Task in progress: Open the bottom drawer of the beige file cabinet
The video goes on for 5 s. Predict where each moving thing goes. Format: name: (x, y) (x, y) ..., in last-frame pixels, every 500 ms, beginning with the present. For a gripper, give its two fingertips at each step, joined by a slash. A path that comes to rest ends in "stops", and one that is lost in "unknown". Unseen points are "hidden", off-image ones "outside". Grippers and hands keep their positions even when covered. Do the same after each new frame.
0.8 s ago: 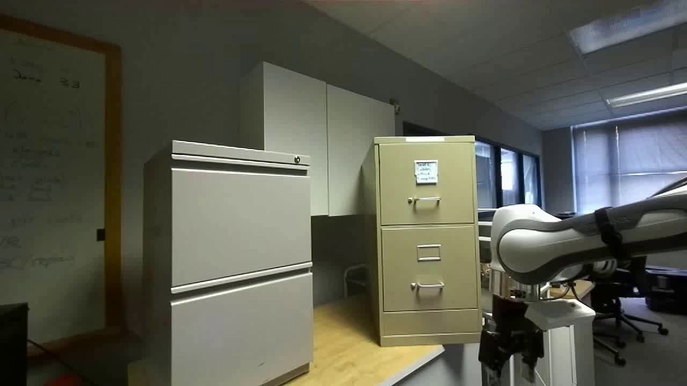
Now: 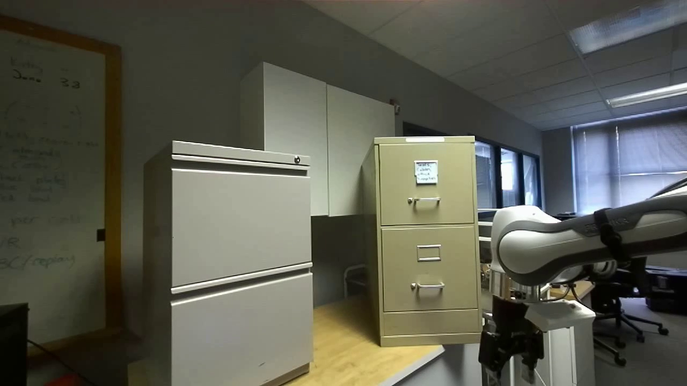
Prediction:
gripper: (527, 380)/outside (498, 358)/(468, 359) (460, 303)/(433, 293) (445, 275)/(421, 262) (443, 273)/(422, 259) (445, 284)/(425, 270) (449, 298)/(429, 284) (444, 297)/(431, 289) (437, 295)/(431, 291) (439, 296)/(434, 294) (443, 302)/(440, 301)

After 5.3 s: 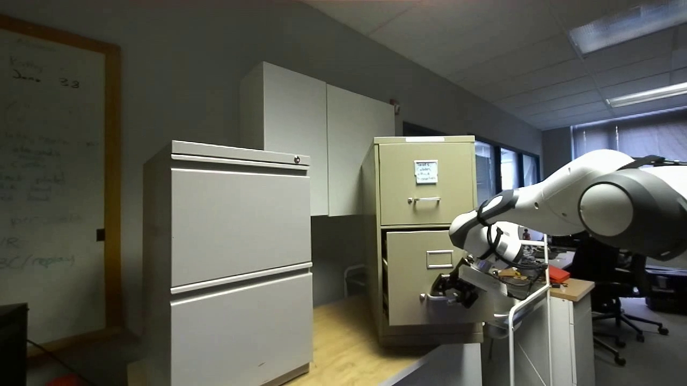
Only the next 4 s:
beige file cabinet drawer: (438, 277) (446, 284) (456, 293) (461, 296) stops
gripper: (446, 306)/(444, 306) (455, 316)/(454, 315) (466, 327)/(465, 327) (474, 335)/(473, 335) (478, 338)/(473, 335) (498, 352)/(476, 336) (503, 350)/(475, 325) (496, 296)/(474, 270) (514, 337)/(483, 311)

